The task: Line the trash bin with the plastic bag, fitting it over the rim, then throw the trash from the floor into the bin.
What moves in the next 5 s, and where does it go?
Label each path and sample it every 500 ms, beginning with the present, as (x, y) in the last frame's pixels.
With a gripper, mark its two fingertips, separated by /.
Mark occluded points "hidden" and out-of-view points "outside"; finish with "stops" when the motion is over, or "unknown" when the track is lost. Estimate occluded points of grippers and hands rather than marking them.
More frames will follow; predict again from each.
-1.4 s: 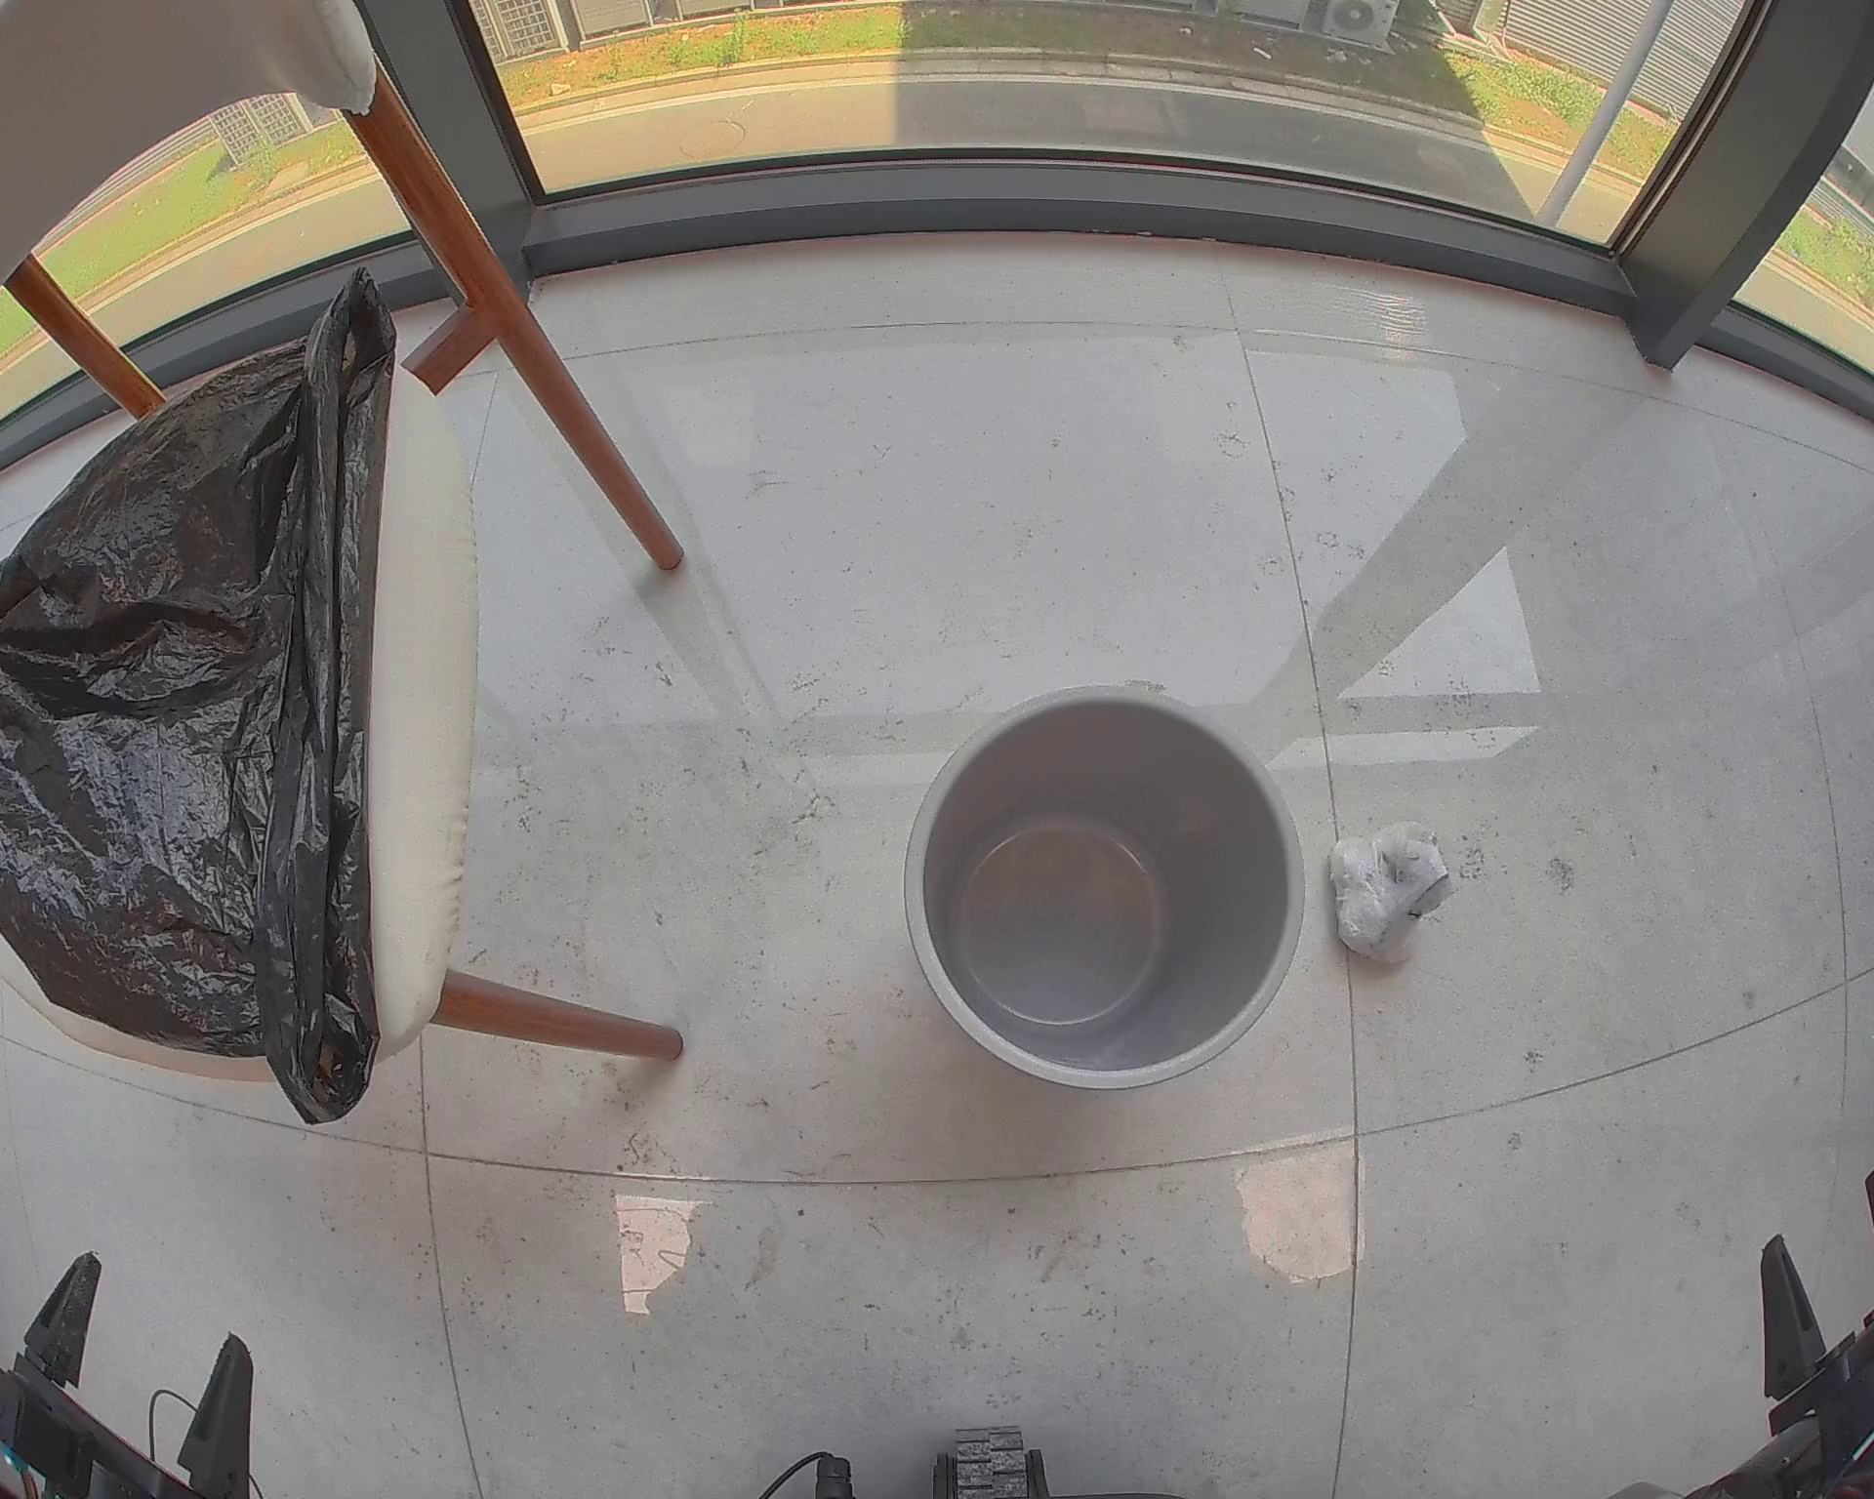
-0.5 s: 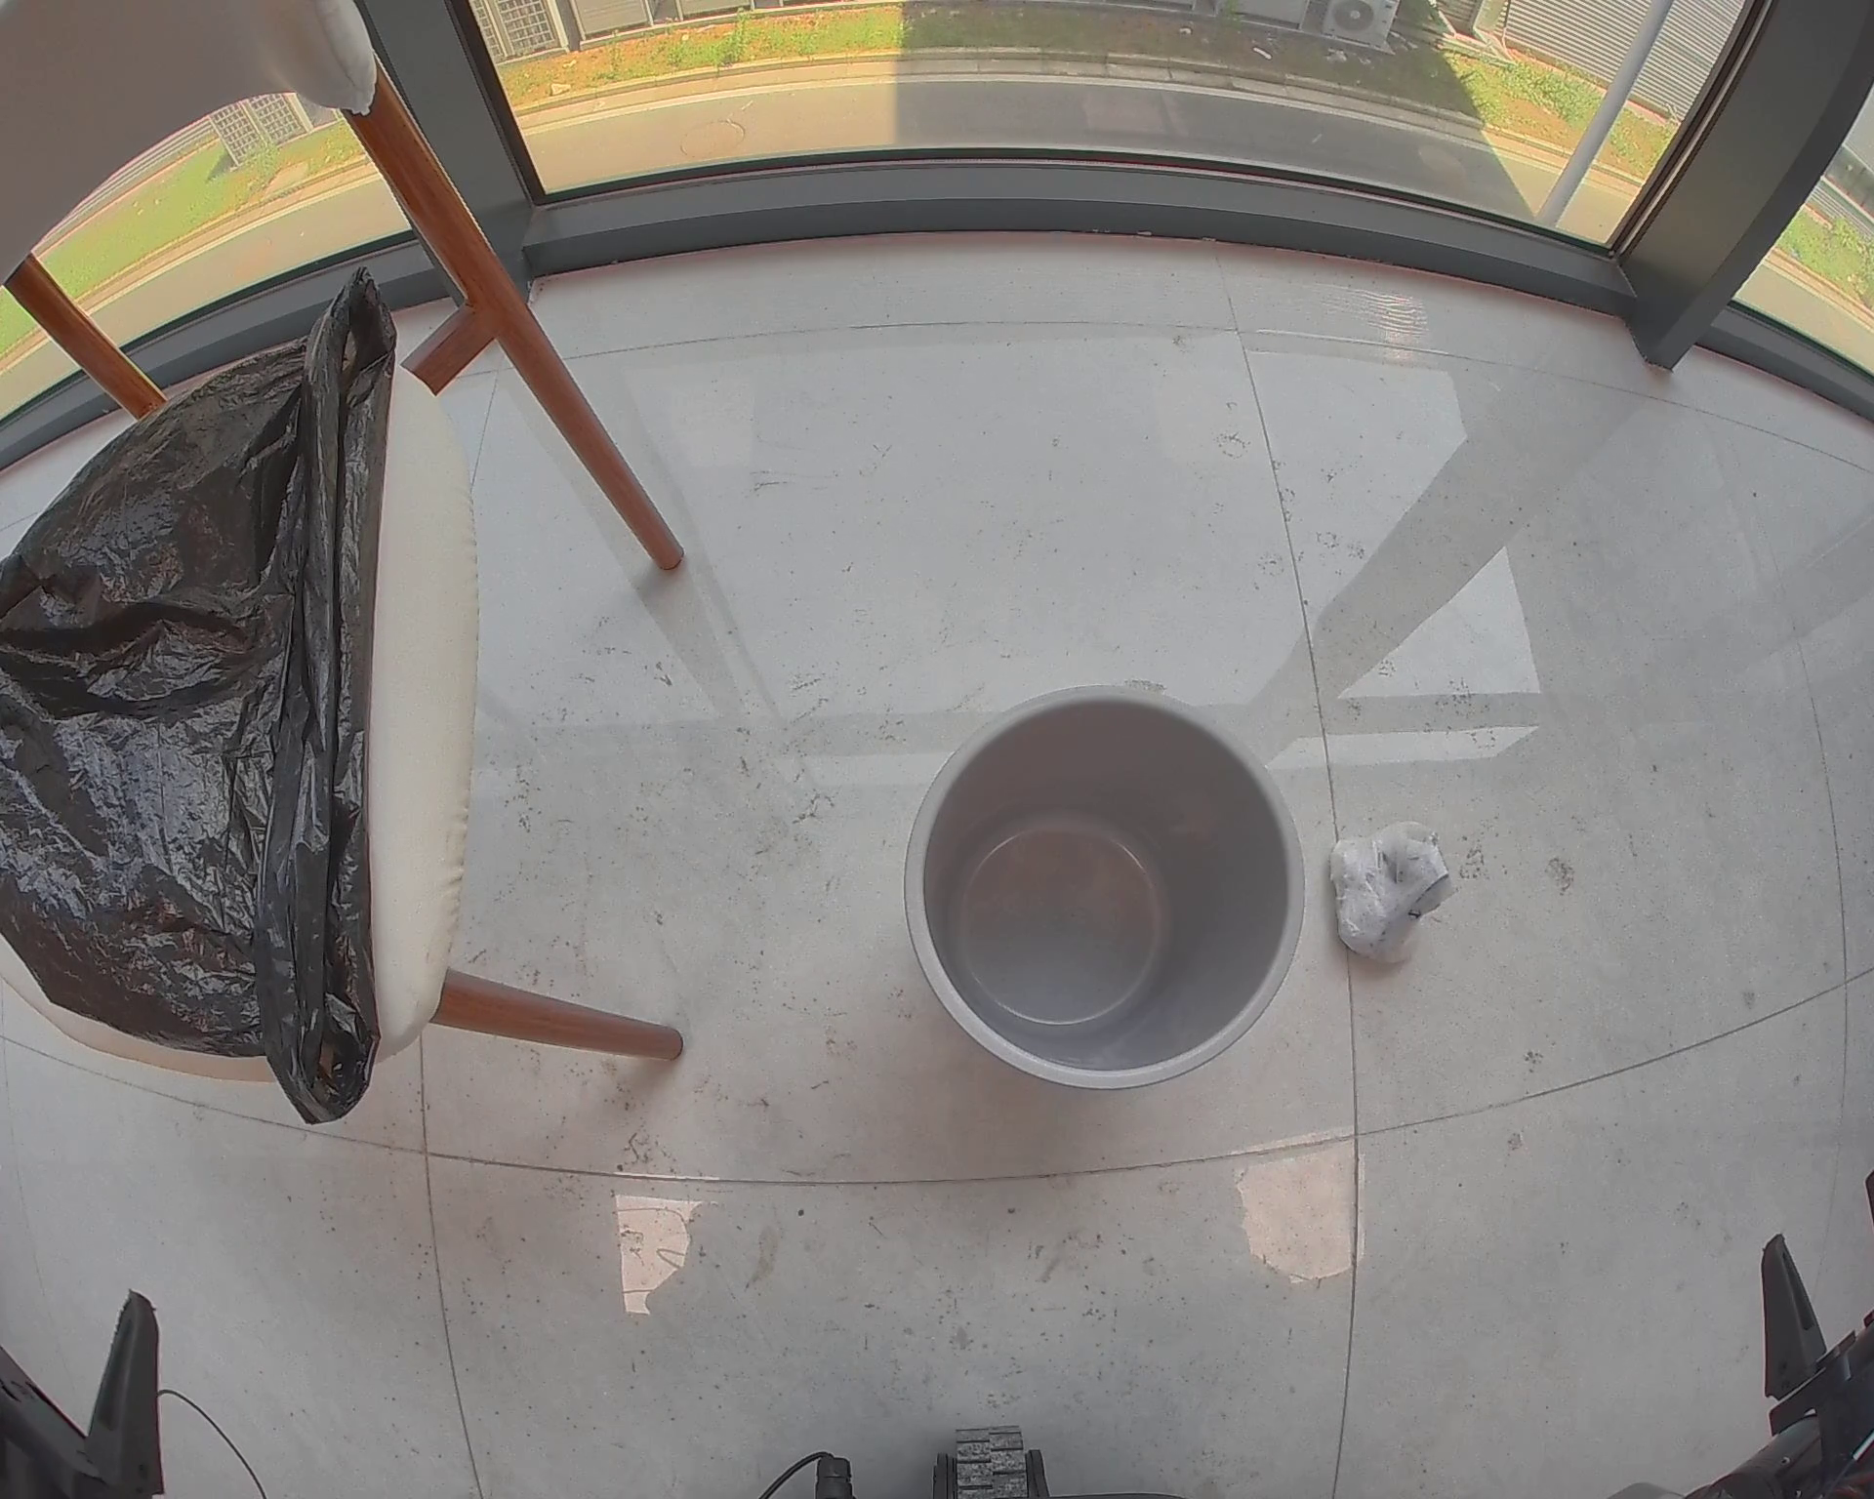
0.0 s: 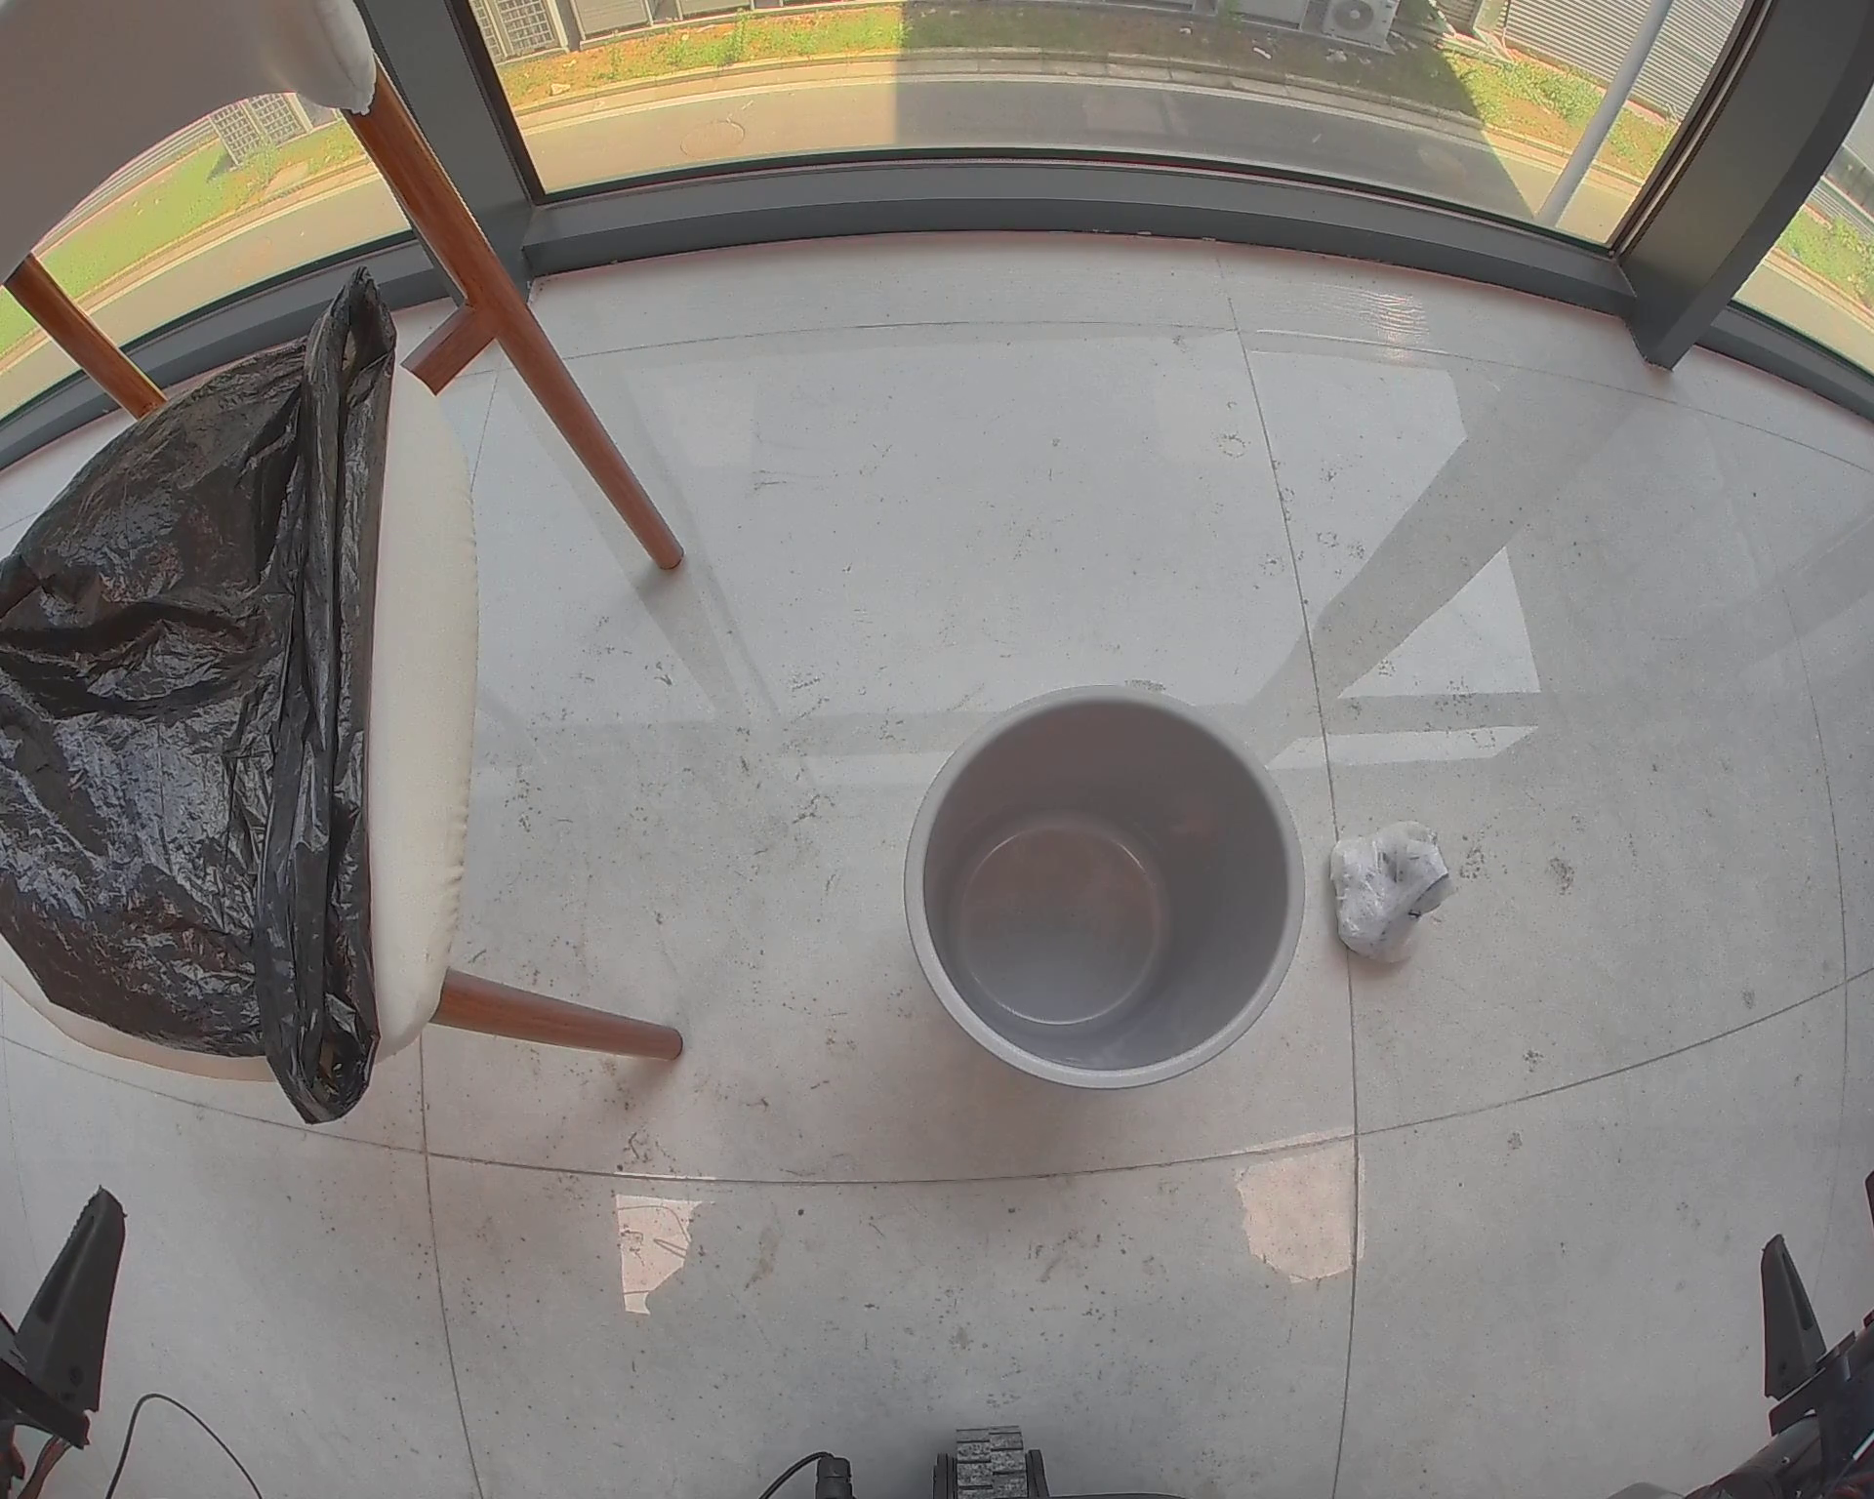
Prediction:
black plastic bag: (199, 703) (199, 703) (199, 703) (199, 703) (201, 704) (213, 713) (219, 718) (202, 724) (186, 729) (293, 756) (586, 816)
robot's left gripper: outside/(103, 1190) outside/(96, 991) (108, 631)/(225, 670) (205, 552)/(349, 547) (271, 592)/(422, 590) (346, 632)/(361, 632) (376, 610)/(386, 606) (378, 548)/(385, 539) (331, 556)/(329, 542) (235, 347)/(219, 323) (713, 180)/(704, 151)

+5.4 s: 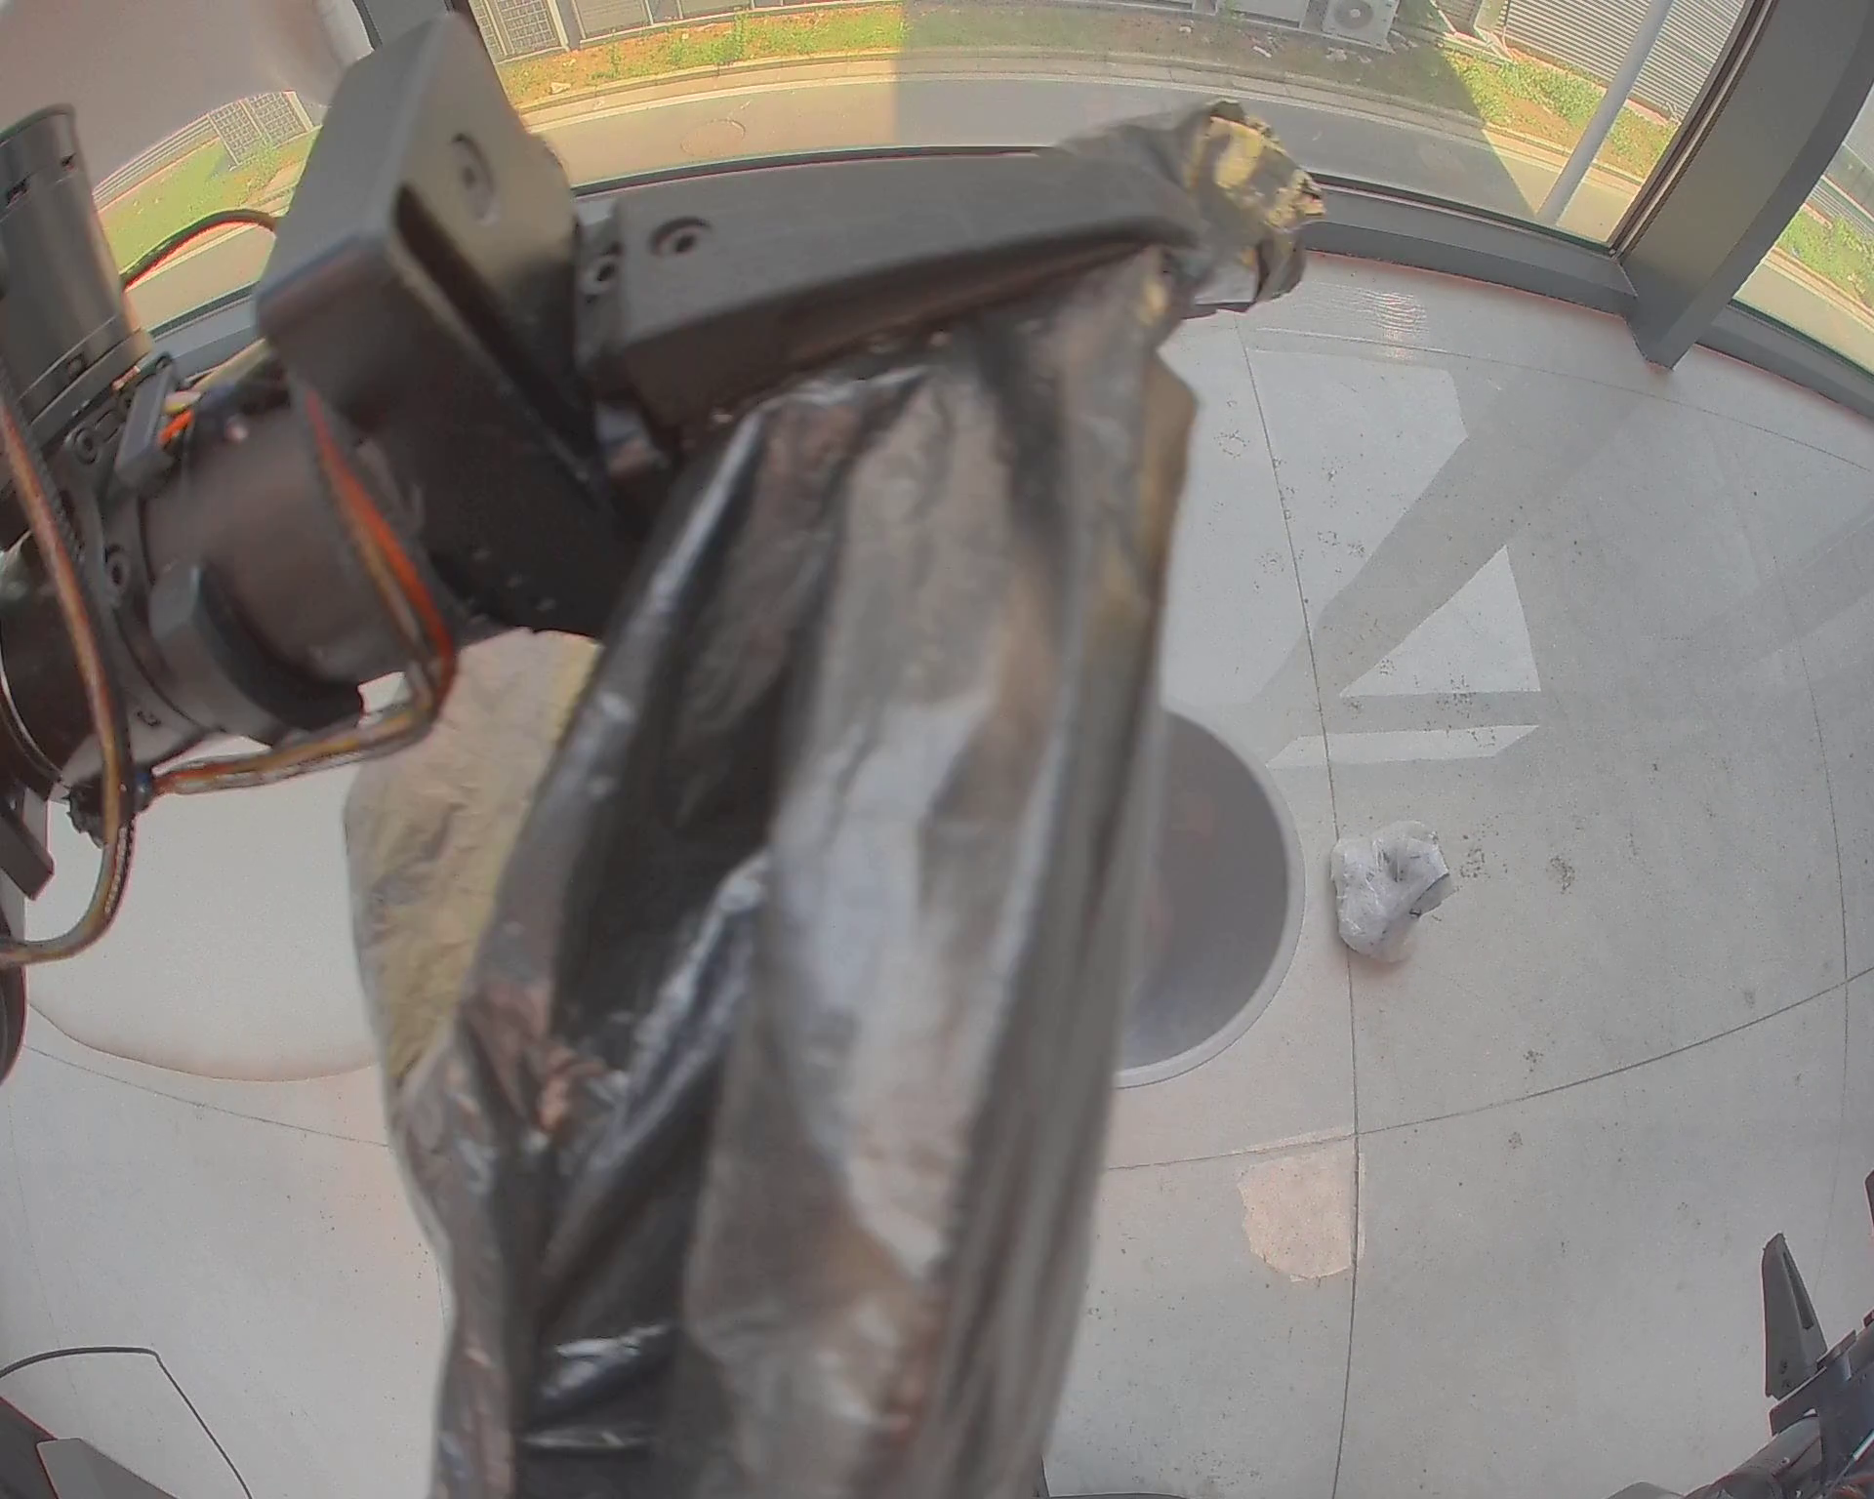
black plastic bag: (820, 864) (921, 856) (1011, 856) (1050, 894) (1060, 943) (1089, 947) (1113, 945) (1125, 939) (1099, 933) (1052, 928) (972, 925)
gray trash bin: (1104, 887) (1104, 887) (1104, 887) (1104, 887) (1104, 887) (1104, 887) (1104, 887) (1097, 889) (1065, 894) (1020, 902) (1001, 905)
robot's left gripper: (1180, 226)/(1184, 191) (1370, 258)/(1379, 227) (1238, 359)/(1246, 341) (1246, 508)/(1255, 496) (1238, 653)/(1246, 645) (1264, 691)/(1273, 685) (1251, 738)/(1260, 733) (1264, 751)/(1273, 747) (1260, 687)/(1270, 682) (1198, 715)/(1210, 714) (1061, 874)/(1071, 884)
robot's right gripper: (1774, 1246)/(1869, 1185) (1774, 1245)/(1869, 1185) (1774, 1245)/(1869, 1185) (1774, 1245)/(1869, 1185) (1774, 1245)/(1869, 1185) (1774, 1245)/(1869, 1185) (1774, 1245)/(1870, 1185) (1774, 1246)/(1869, 1185) (1774, 1246)/(1869, 1185) outside (1667, 875)/(1687, 928)

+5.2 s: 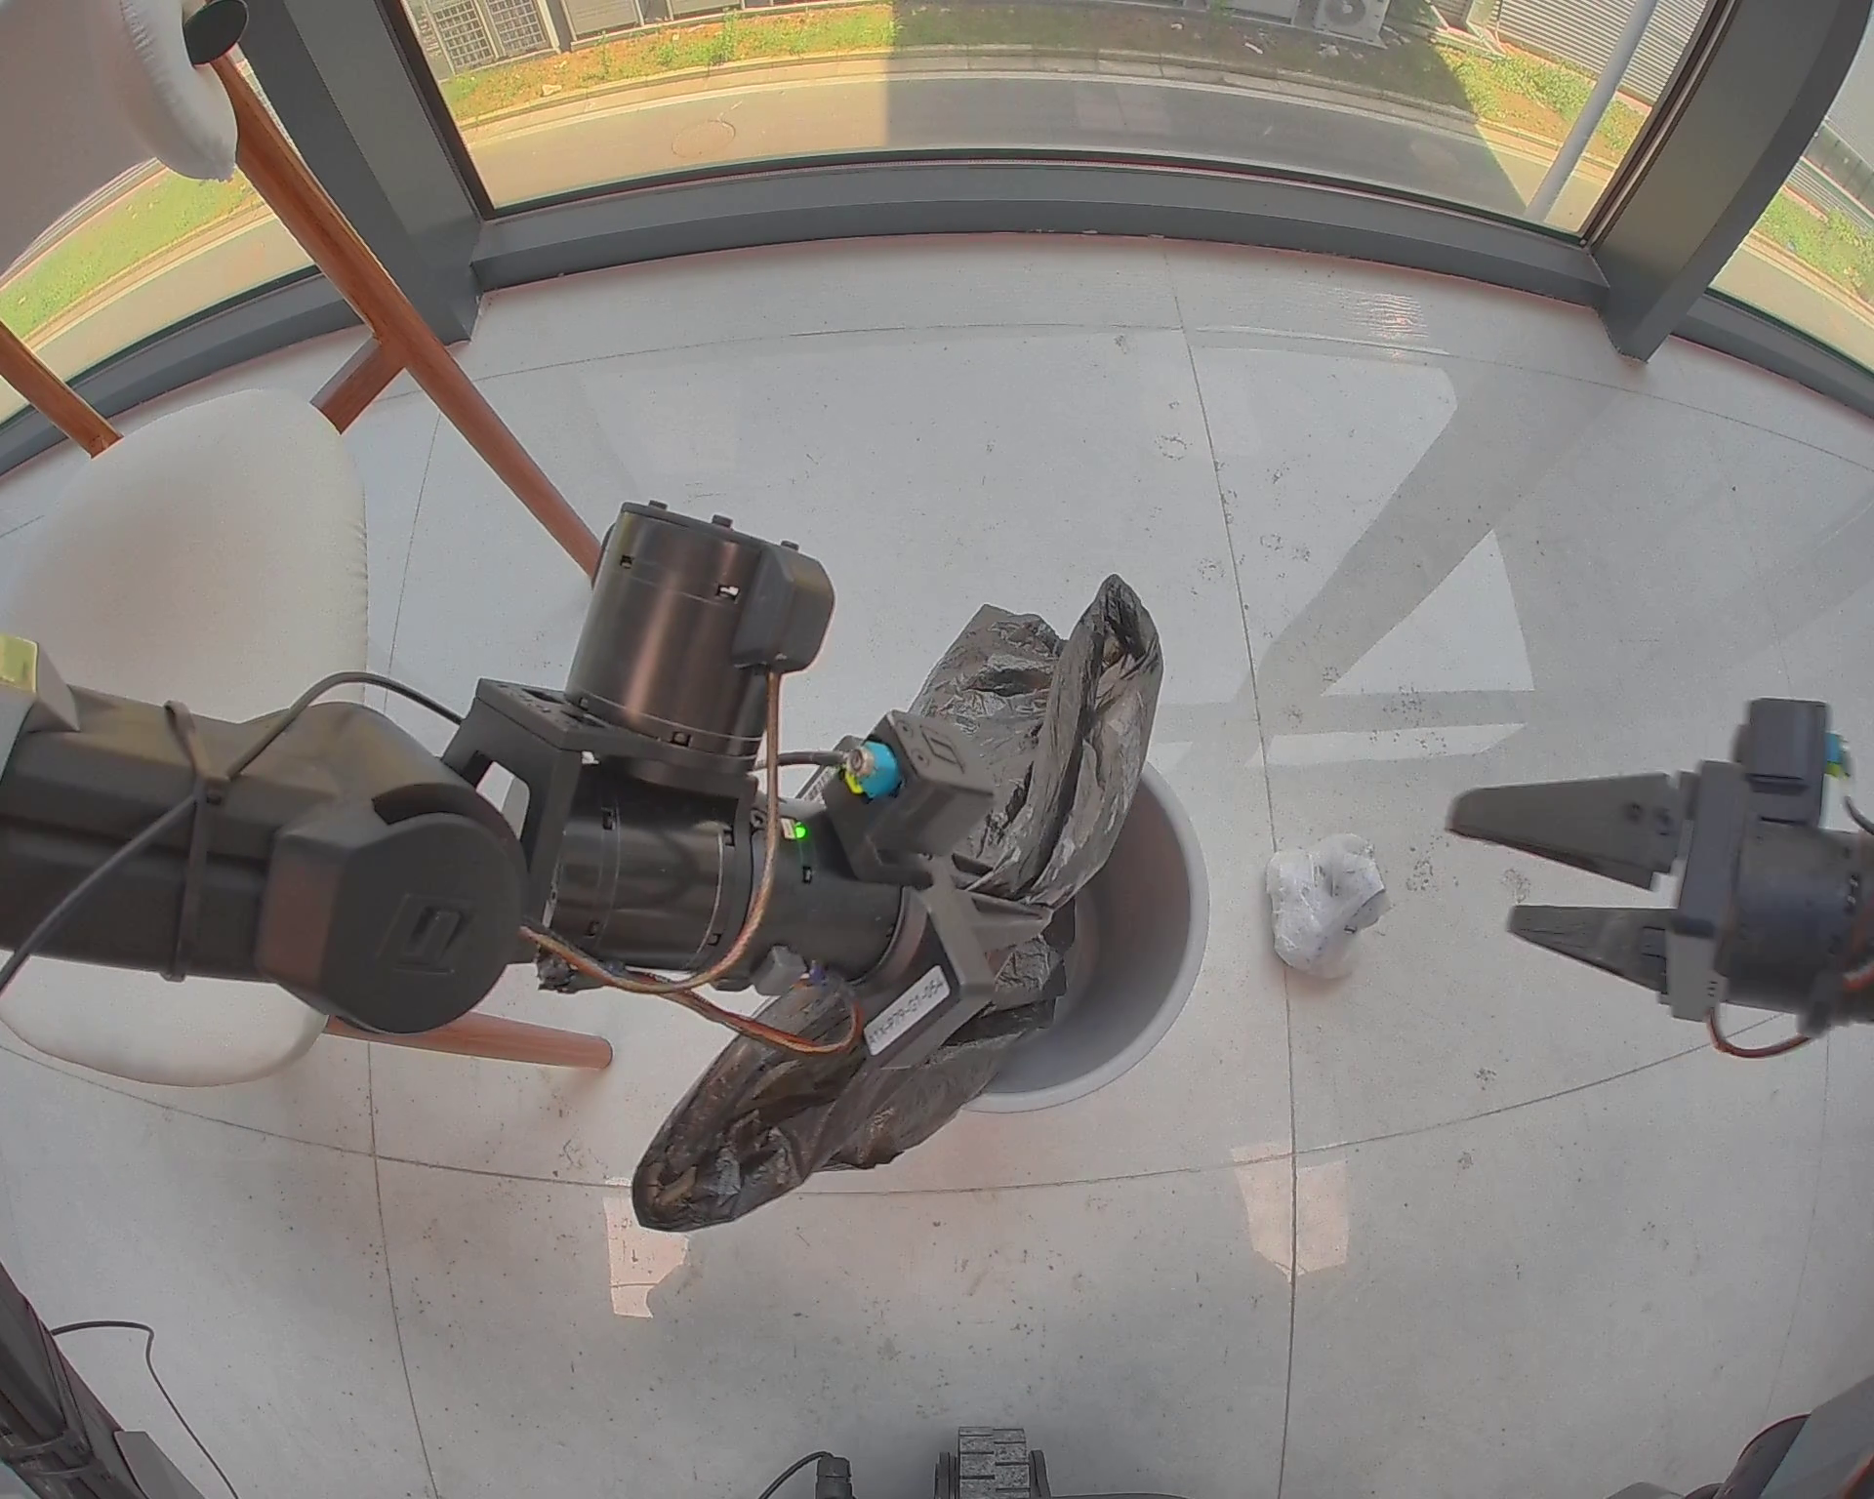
black plastic bag: (931, 925) (928, 943) (924, 943) (926, 946) (956, 952) (1060, 969) (1078, 952) (1089, 931) (1097, 924) stops
robot's left gripper: (1026, 901)/(1033, 914) (990, 992)/(996, 1007) (992, 985)/(998, 1000) (988, 984)/(994, 999) (1028, 991)/(1034, 1006) (1106, 1032)/(1114, 1044) (1106, 1061)/(1113, 1071) (1147, 1099)/(1154, 1108) (1128, 1025)/(1258, 1160) (1139, 1035)/(1261, 1159) (1171, 1043)/(1179, 1050)
robot's right gripper: (1462, 827)/(1521, 926) (1103, 883)/(1223, 967) (1082, 835)/(1202, 918) (1067, 845)/(1190, 915) (1121, 886)/(1127, 889) (1225, 879)/(1230, 880) (1239, 909)/(1244, 910) (1246, 870)/(1252, 871) (1262, 849)/(1267, 850) stops

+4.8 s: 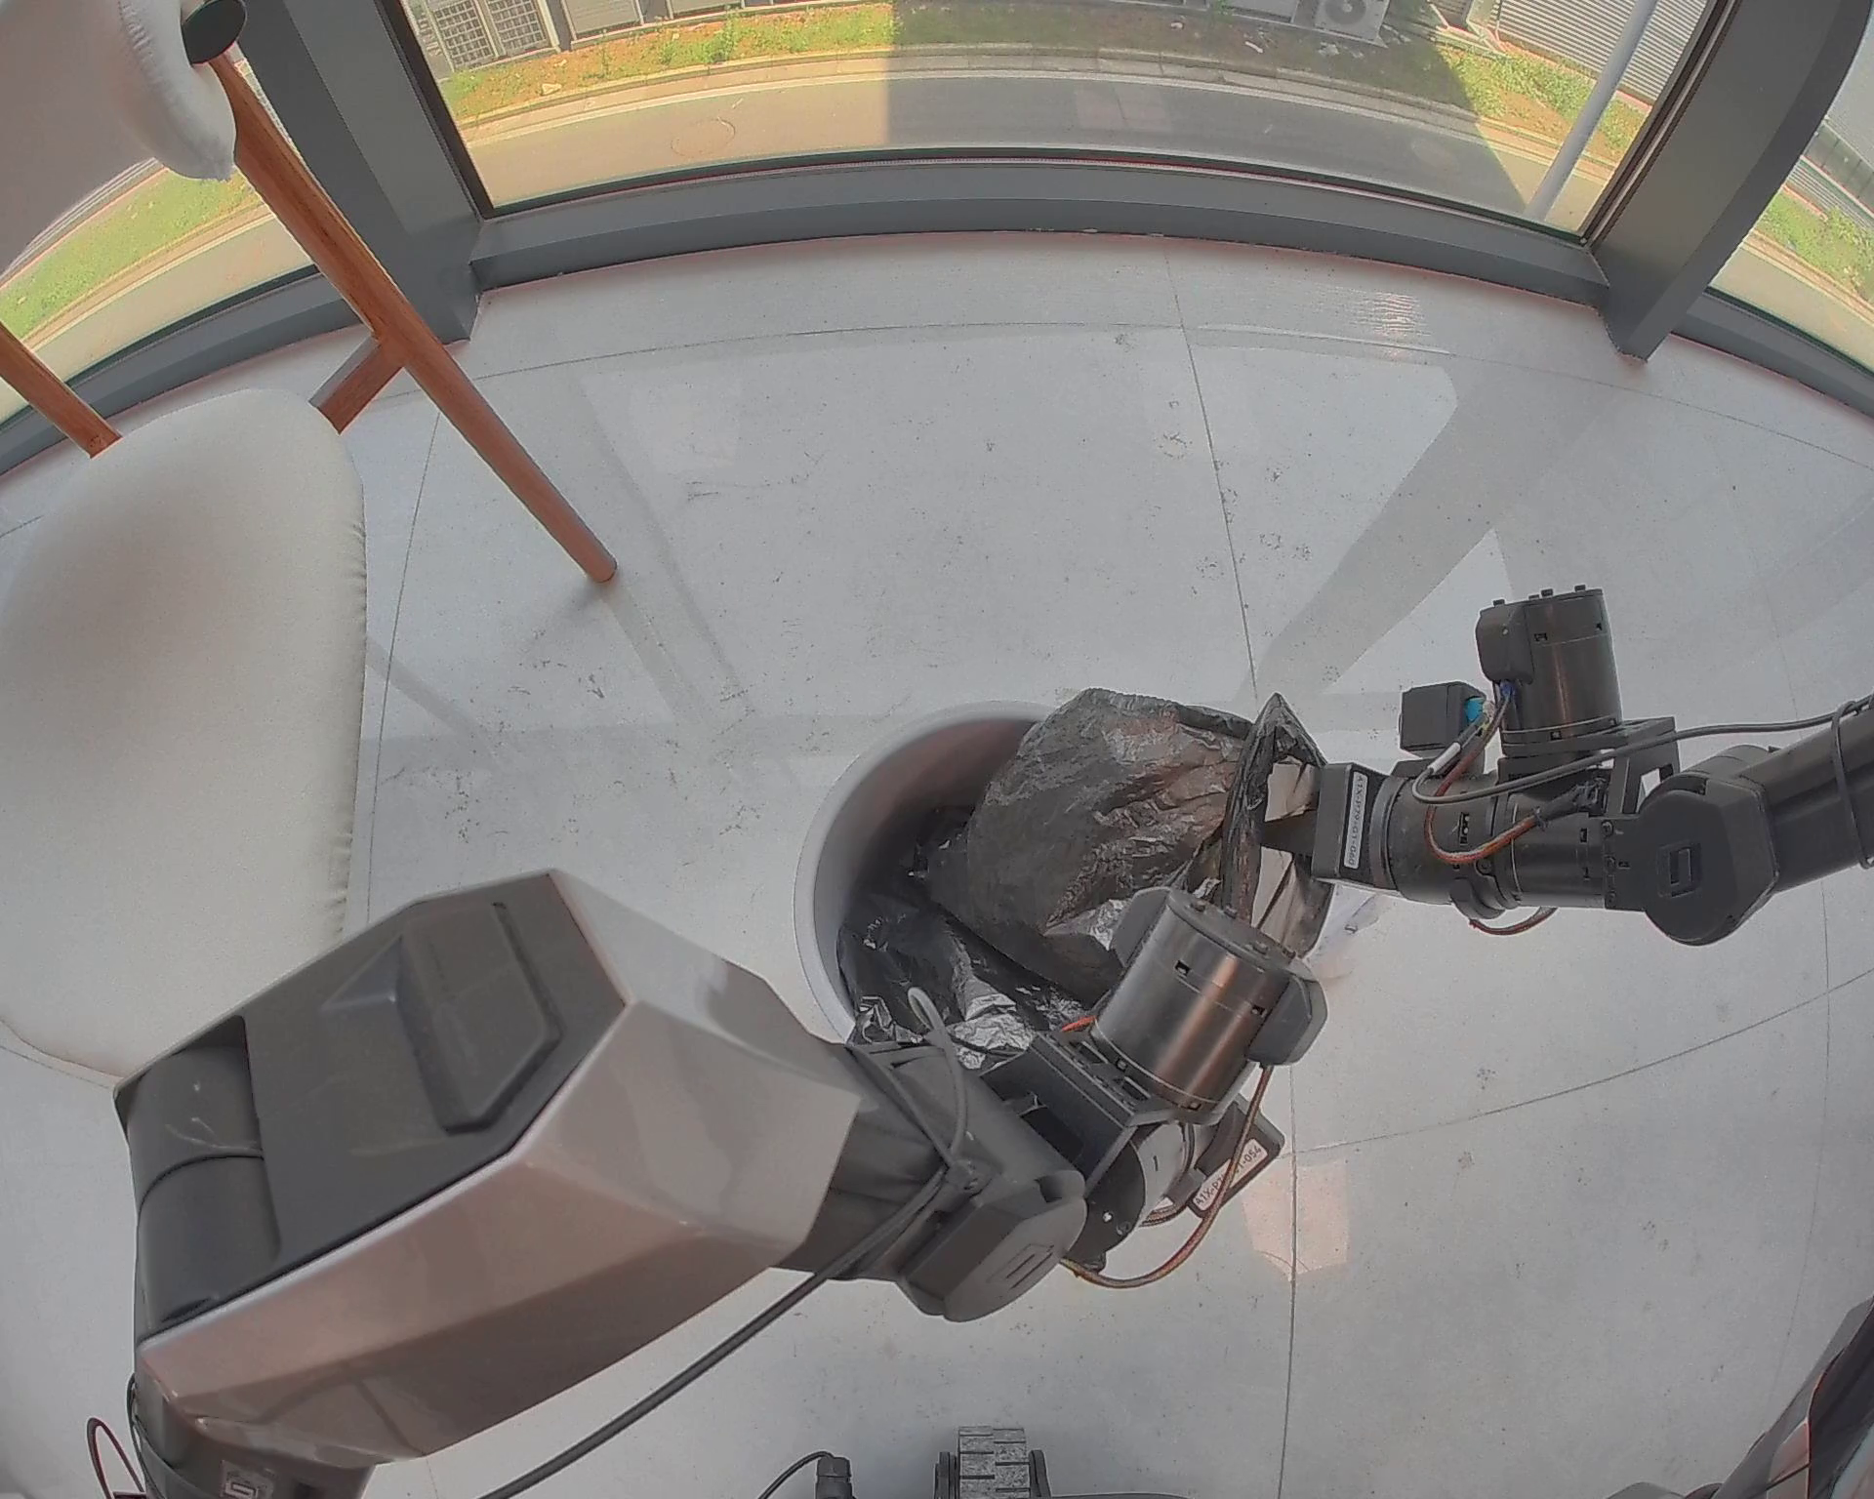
robot's left gripper: (1160, 1028)/(1237, 1102) (1151, 1018)/(1157, 1023) (1071, 889)/(1078, 895) (1126, 984)/(1189, 1029) (1149, 980)/(1284, 1093) (1170, 979)/(1285, 1076) (1165, 993)/(1170, 998) (1145, 931)/(1151, 935) (1053, 837)/(1060, 841) (1024, 910)/(1173, 1015) (1102, 1005)/(1231, 1117)
robot's right gripper: (1264, 844)/(1270, 845) (1267, 846)/(1273, 848) (1271, 880)/(1276, 881) (1269, 891)/(1274, 892) (1272, 888)/(1277, 889) (1273, 882)/(1278, 883) (1279, 872)/(1284, 873) (1284, 919)/(1289, 920) stops

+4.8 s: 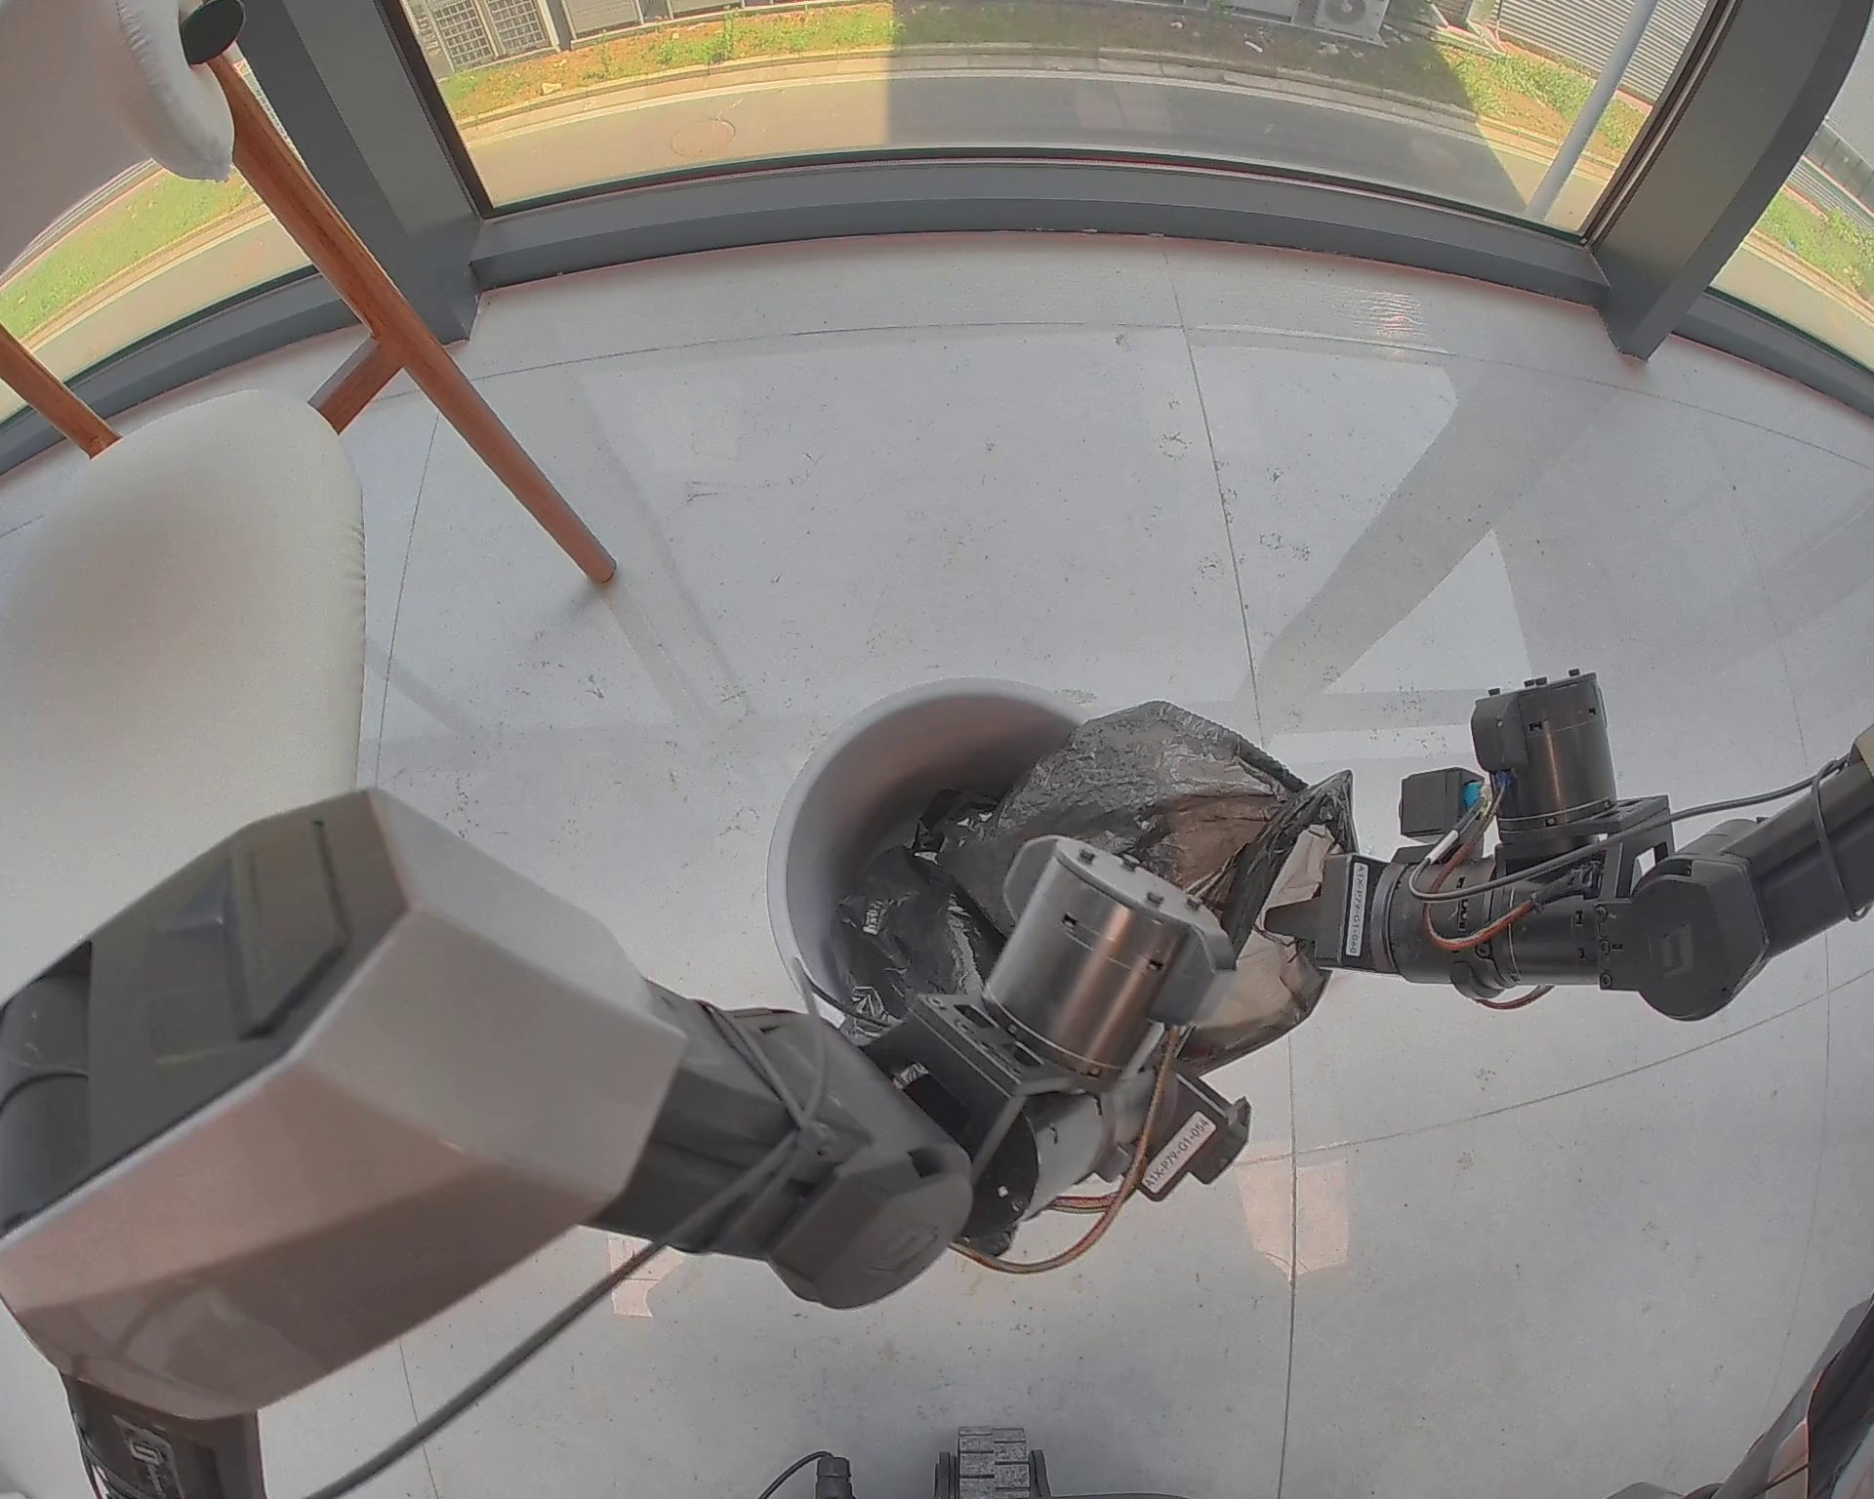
black plastic bag: (1107, 919) (1110, 917) (1112, 914) (1119, 907) (1119, 883) (1109, 858) (1109, 874) (1106, 888) (1089, 881) (1078, 852) (1075, 845)
gray trash bin: (972, 881) (972, 881) (972, 881) (992, 866) (992, 839) (969, 814) stops
robot's left gripper: (1087, 987)/(1225, 1098) (1117, 985)/(1242, 1092) (1122, 967)/(1244, 1069) (1155, 976)/(1186, 1001) (1126, 951)/(1144, 965) (1085, 904)/(1147, 952) (1034, 884)/(1171, 984) (1001, 814)/(1162, 911) (943, 783)/(1134, 874) (985, 775)/(1182, 867) (1016, 799)/(1198, 886)
robot's right gripper: (1270, 929)/(1275, 930) (1275, 923)/(1280, 924) (1277, 917)/(1281, 918) (1280, 915)/(1286, 916) (1290, 913)/(1295, 914) (1284, 928)/(1289, 929) (1280, 952)/(1285, 953) (1279, 951)/(1284, 952) (1228, 887)/(1232, 887) (1188, 774)/(1192, 776) (1188, 769)/(1192, 771)

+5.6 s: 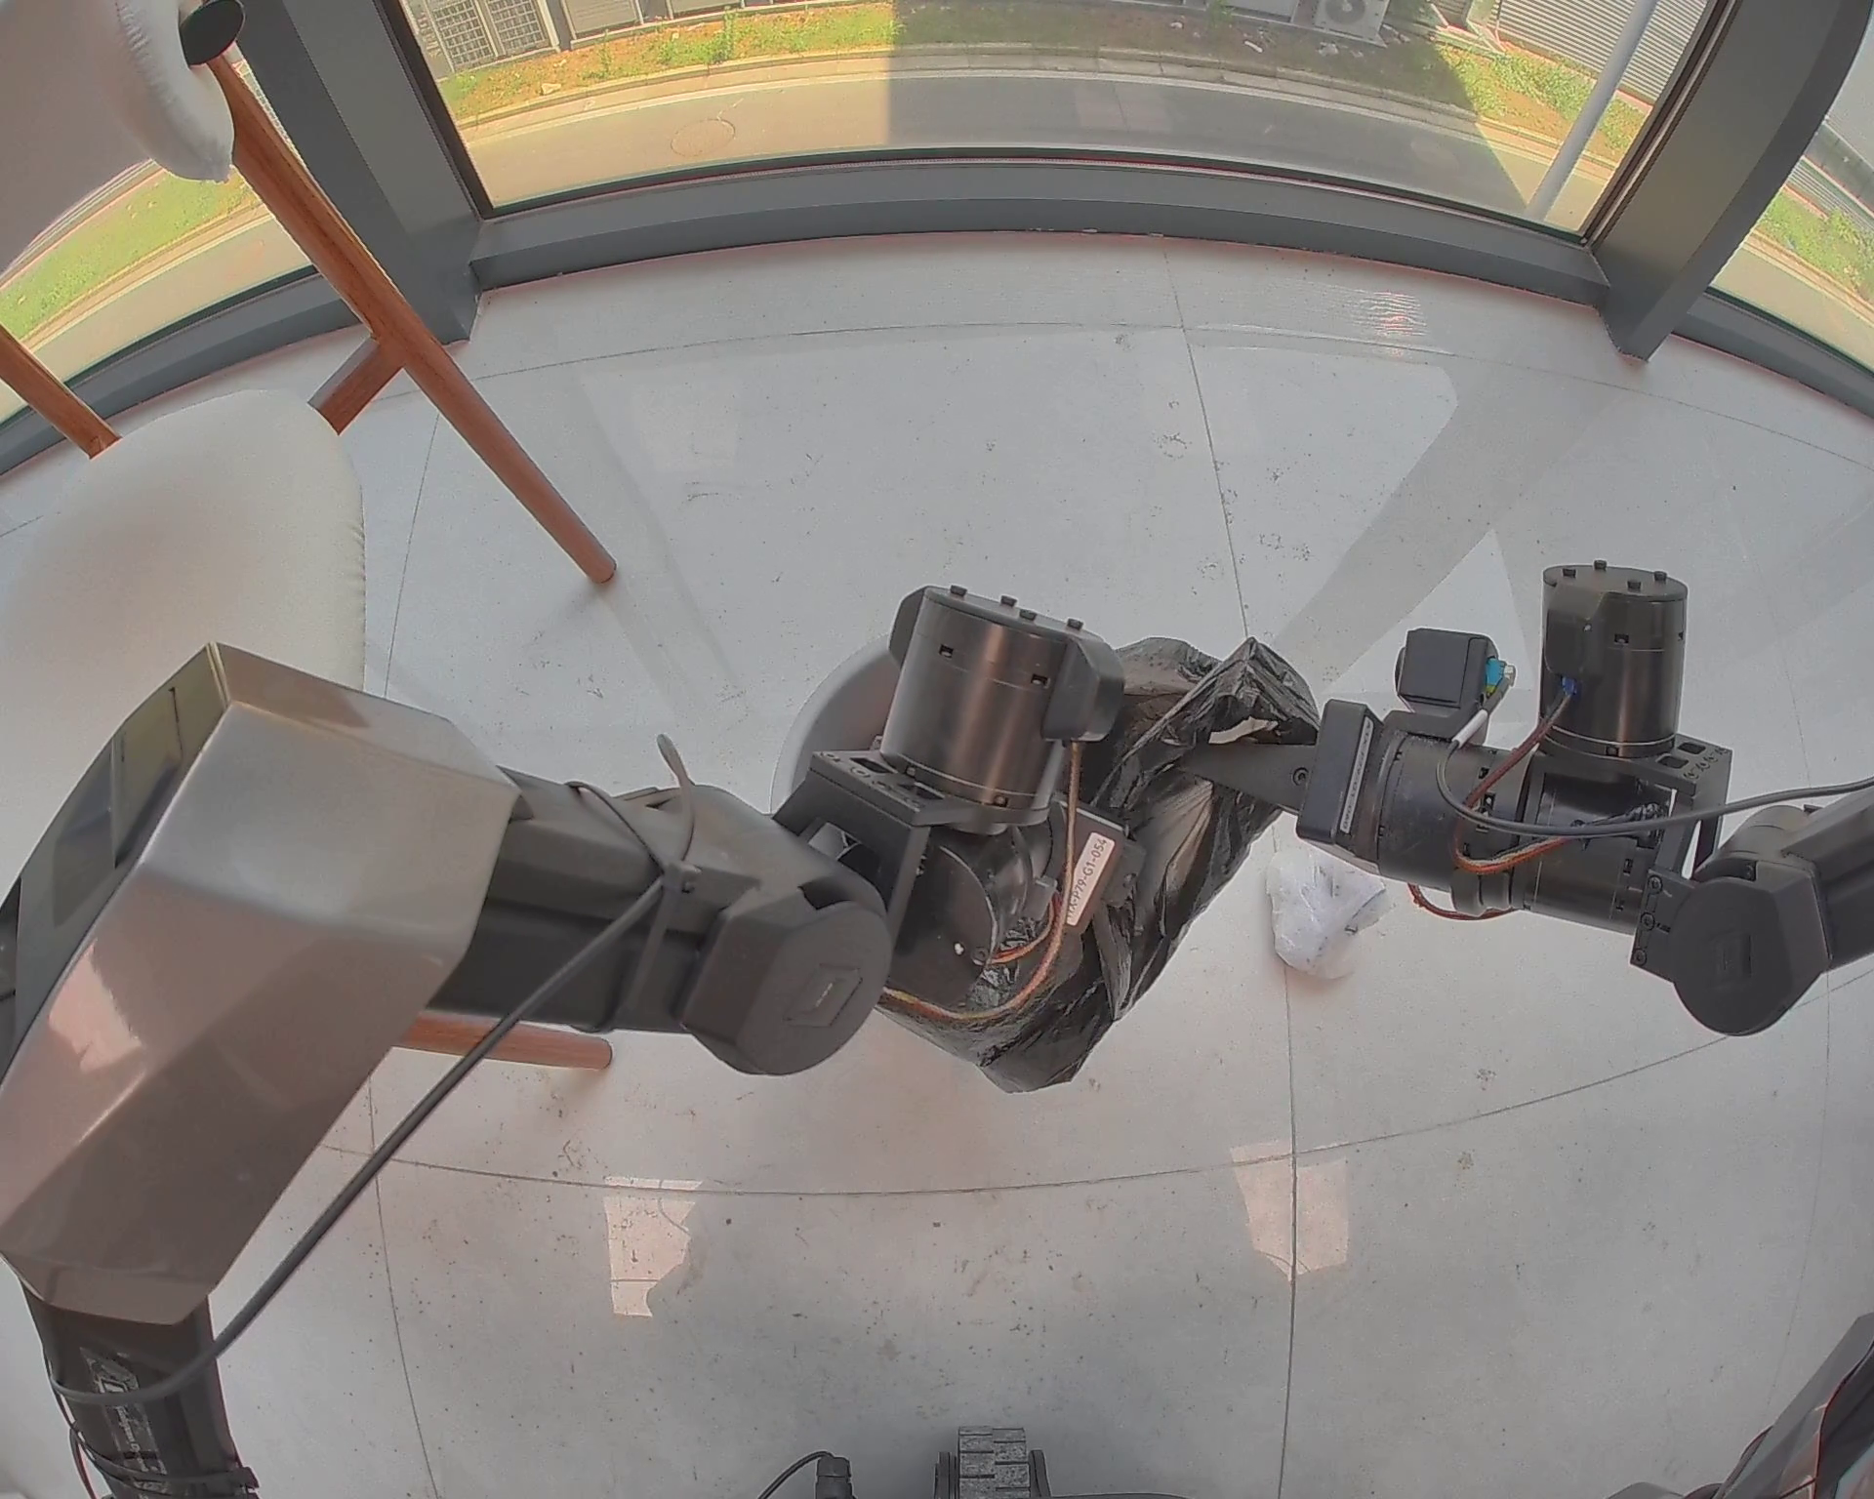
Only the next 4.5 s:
black plastic bag: (1069, 849) (1063, 855) (1078, 858) (1078, 861) (1080, 861) (1084, 853) (1059, 816) (1049, 789) (1037, 787) (1024, 820)
robot's left gripper: (931, 756)/(1099, 827) (891, 716)/(1061, 784) (951, 784)/(1113, 858) (960, 827)/(1113, 902) (1013, 863)/(1021, 866) (1028, 793)/(1036, 797) (935, 636)/(943, 638) (896, 647)/(904, 649) (879, 653)/(886, 655) (862, 727)/(869, 729)
robot's right gripper: (1188, 769)/(1192, 772) (1188, 777)/(1192, 779) (1189, 785)/(1194, 787) (1192, 782)/(1197, 784) (1199, 777)/(1203, 780) (1212, 783)/(1217, 786) (1219, 722)/(1223, 725) (1213, 651)/(1217, 654) (1193, 606)/(1285, 672) (1276, 692)/(1360, 725)

